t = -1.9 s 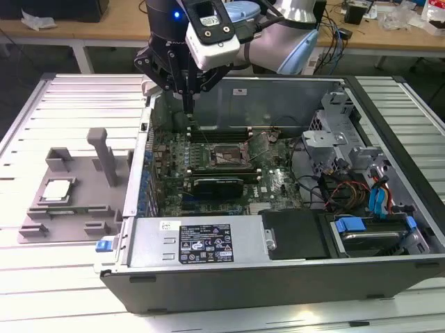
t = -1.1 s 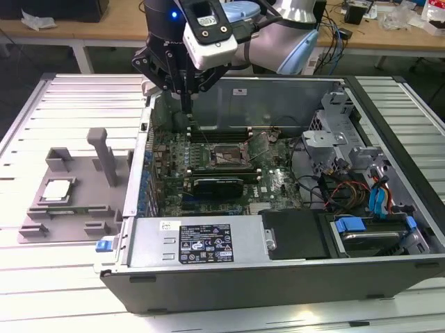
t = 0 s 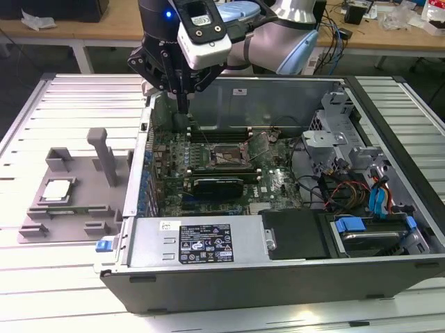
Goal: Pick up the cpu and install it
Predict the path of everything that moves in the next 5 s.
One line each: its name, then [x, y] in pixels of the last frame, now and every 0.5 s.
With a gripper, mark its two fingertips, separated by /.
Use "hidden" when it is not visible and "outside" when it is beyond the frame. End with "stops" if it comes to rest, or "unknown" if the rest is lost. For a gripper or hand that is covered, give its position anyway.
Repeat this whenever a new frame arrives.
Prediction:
gripper: [185, 115]/[184, 115] [183, 115]/[183, 115] [180, 115]/[180, 115] [176, 115]/[176, 115] [173, 115]/[172, 115] [168, 114]/[168, 114] [163, 114]/[163, 114] [156, 114]/[155, 114] [149, 114]/[148, 114] [144, 114]/[144, 114] [139, 114]/[139, 114]

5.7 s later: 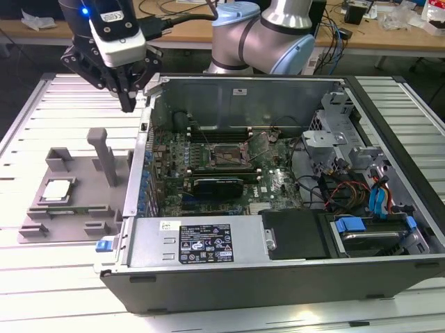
gripper: [132, 114]/[132, 114] [126, 114]/[125, 114] [119, 114]/[119, 114] [110, 114]/[110, 114] [103, 114]/[102, 114] [91, 114]/[90, 114] [78, 114]/[78, 114] [67, 115]/[67, 115] [59, 115]/[59, 115] [51, 118]/[51, 118] [51, 123]/[50, 123]

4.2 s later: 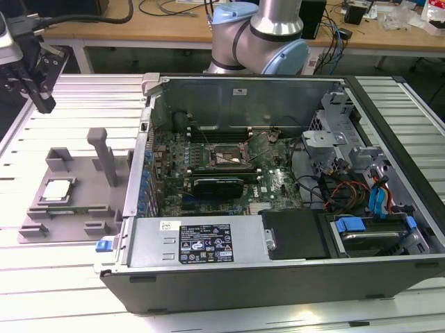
gripper: [54, 115]/[54, 115] [51, 120]/[50, 120] [51, 126]/[50, 126] [50, 131]/[50, 131] [51, 137]/[50, 137] [49, 141]/[49, 141] [49, 143]/[48, 143] [49, 143]/[48, 143] [49, 143]/[49, 143] [46, 143]/[45, 143] [43, 145]/[43, 145]

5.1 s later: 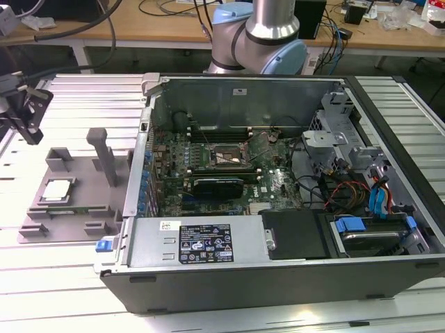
gripper: [43, 145]/[42, 145] [41, 148]/[41, 148] [42, 154]/[42, 154] [45, 160]/[44, 160] [47, 164]/[47, 164] [48, 167]/[48, 167] [51, 172]/[50, 172] [52, 175]/[51, 175] [54, 181]/[53, 181] [54, 181]/[54, 181] [61, 181]/[47, 182]

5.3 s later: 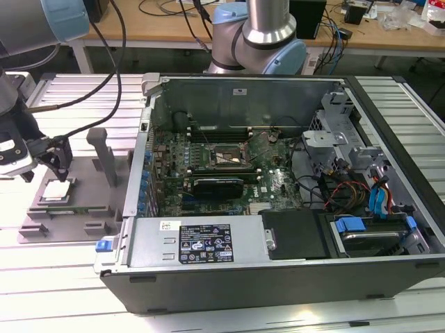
gripper: [66, 180]/[40, 181] [69, 181]/[39, 182] [73, 187]/[45, 188] [75, 189]/[46, 190] [75, 190]/[46, 191] stops

